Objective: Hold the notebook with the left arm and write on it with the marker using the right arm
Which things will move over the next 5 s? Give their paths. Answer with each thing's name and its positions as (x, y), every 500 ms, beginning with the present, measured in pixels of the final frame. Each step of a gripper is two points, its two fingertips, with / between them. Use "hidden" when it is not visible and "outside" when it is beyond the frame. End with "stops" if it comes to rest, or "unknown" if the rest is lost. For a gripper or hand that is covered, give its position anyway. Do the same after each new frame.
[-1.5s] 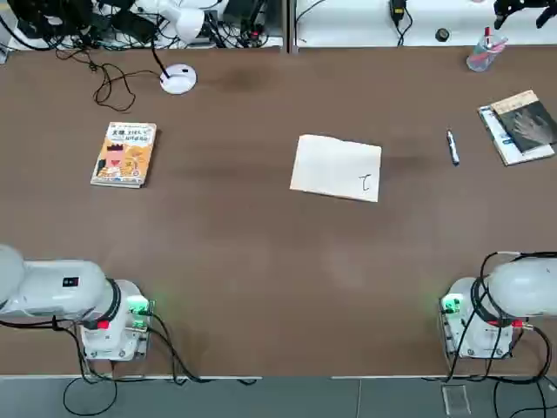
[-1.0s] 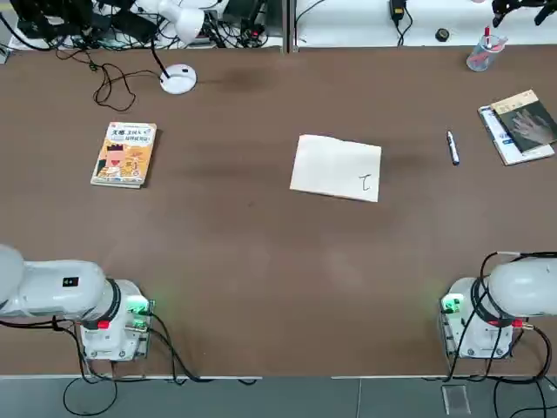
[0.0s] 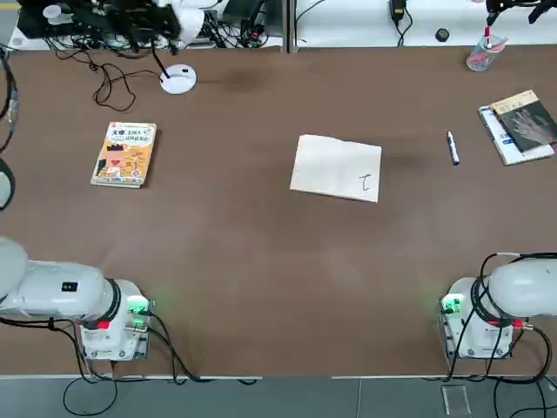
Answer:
left gripper: (134, 52)/(175, 52) (186, 71)/(226, 70) (238, 90)/(277, 88) (272, 116)/(309, 115) (294, 137)/(329, 135) (296, 147)/(328, 144) (300, 152)/(323, 150) (306, 157)/(319, 157) (310, 161)/(317, 161) (312, 164)/(317, 164) (311, 166)/(317, 166)
right gripper: (489, 24)/(531, 23) (483, 32)/(523, 30) (476, 39)/(514, 37) (471, 40)/(508, 37) (477, 35)/(515, 31) (485, 28)/(525, 24) (495, 19)/(536, 14) (496, 20)/(538, 15) (497, 17)/(540, 13) (498, 14)/(541, 9) (500, 13)/(544, 9)

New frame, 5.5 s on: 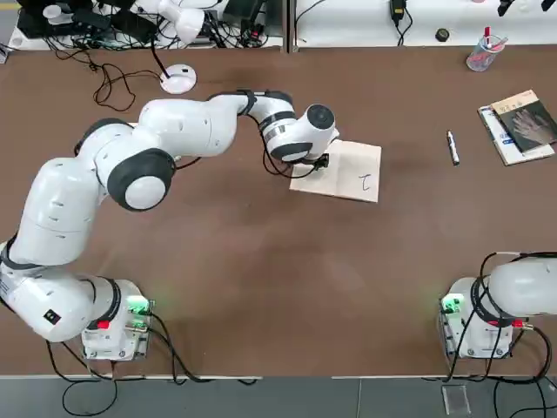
right gripper: (500, 16)/(545, 10) (500, 16)/(545, 11) (500, 16)/(545, 11) (500, 17)/(544, 12) (499, 21)/(541, 14) (496, 36)/(532, 25) (484, 62)/(507, 48) (462, 93)/(480, 80) (455, 118)/(472, 107) (446, 136)/(463, 129) (448, 143)/(464, 137)

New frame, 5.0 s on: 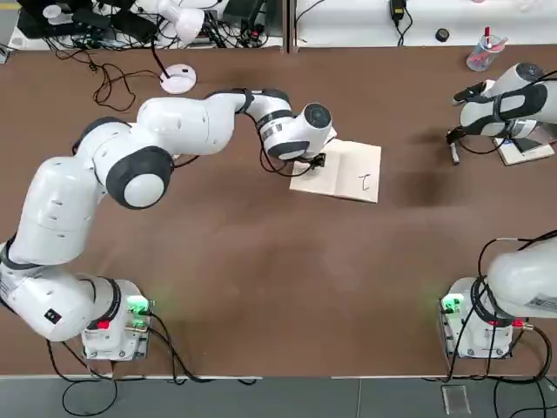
right gripper: (448, 143)/(464, 137) (446, 145)/(462, 141) (444, 147)/(461, 143) (444, 148)/(460, 145) (444, 150)/(460, 146) (445, 151)/(459, 148) (446, 152)/(458, 149) (450, 150)/(458, 147) (455, 148)/(462, 145) (454, 148)/(461, 145) (444, 150)/(450, 148)

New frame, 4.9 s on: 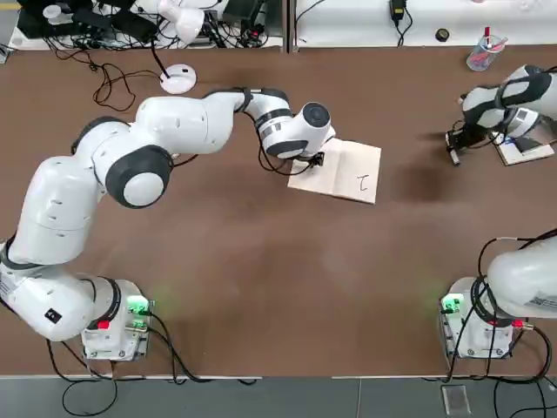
white marker pen: (452, 149) (428, 150) (409, 140) (396, 138) (387, 139) (382, 146) (381, 156) (380, 161) (380, 163) stops
right gripper: (448, 150)/(455, 148) (425, 150)/(432, 149) (406, 137)/(412, 141) (392, 135)/(396, 142) (383, 137)/(387, 145) (378, 143)/(383, 152) (376, 153)/(381, 161) (376, 158)/(380, 166) (376, 159)/(380, 168) stops

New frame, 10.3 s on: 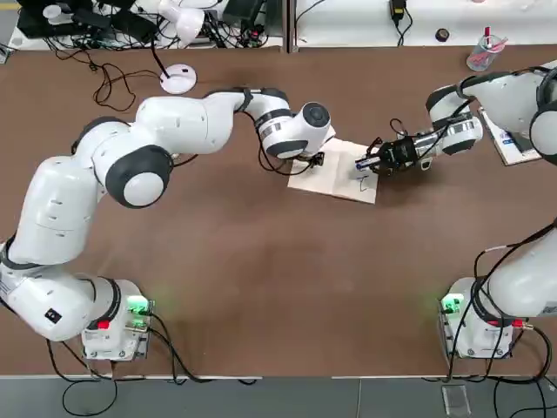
white marker pen: (370, 161) (367, 161) (365, 160) (369, 157) (387, 148) (415, 148) (443, 149) (459, 144) (462, 147) (465, 151) (466, 152)
left gripper: (309, 167)/(314, 167) (309, 167)/(314, 167) (309, 167)/(314, 167) (309, 167)/(314, 167) (309, 167)/(314, 167) (309, 167)/(314, 167) (309, 167)/(314, 167) (306, 161)/(313, 161) (288, 139)/(304, 142) (271, 117)/(296, 122) (261, 104)/(292, 110)
right gripper: (366, 158)/(371, 166) (363, 157)/(367, 166) (361, 157)/(366, 165) (365, 154)/(370, 163) (382, 145)/(387, 153) (412, 145)/(416, 150) (441, 146)/(446, 148) (456, 144)/(462, 143) (458, 148)/(465, 146) (460, 151)/(468, 149) (461, 153)/(470, 151)

